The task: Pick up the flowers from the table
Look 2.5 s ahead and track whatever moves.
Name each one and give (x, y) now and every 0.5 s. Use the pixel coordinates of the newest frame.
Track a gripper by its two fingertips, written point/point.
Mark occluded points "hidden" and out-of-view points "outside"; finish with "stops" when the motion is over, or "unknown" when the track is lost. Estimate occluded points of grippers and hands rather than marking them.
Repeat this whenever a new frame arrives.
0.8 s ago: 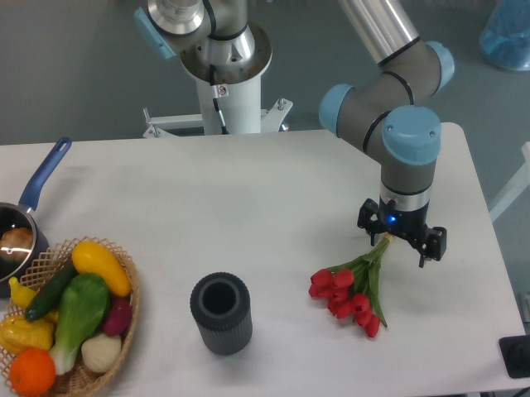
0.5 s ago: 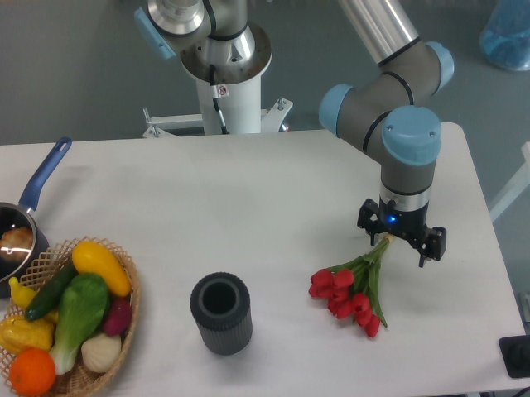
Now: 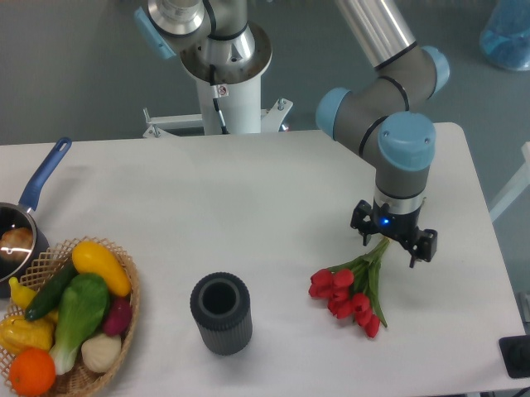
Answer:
bunch of red tulips: (361, 280) (361, 280) (364, 279) (367, 279) (374, 278) (396, 279)
gripper: (415, 263)/(372, 243) (393, 265)/(354, 243) (388, 282)/(351, 258) (367, 266)/(367, 266) (379, 262)/(379, 262) (403, 260)/(403, 260)

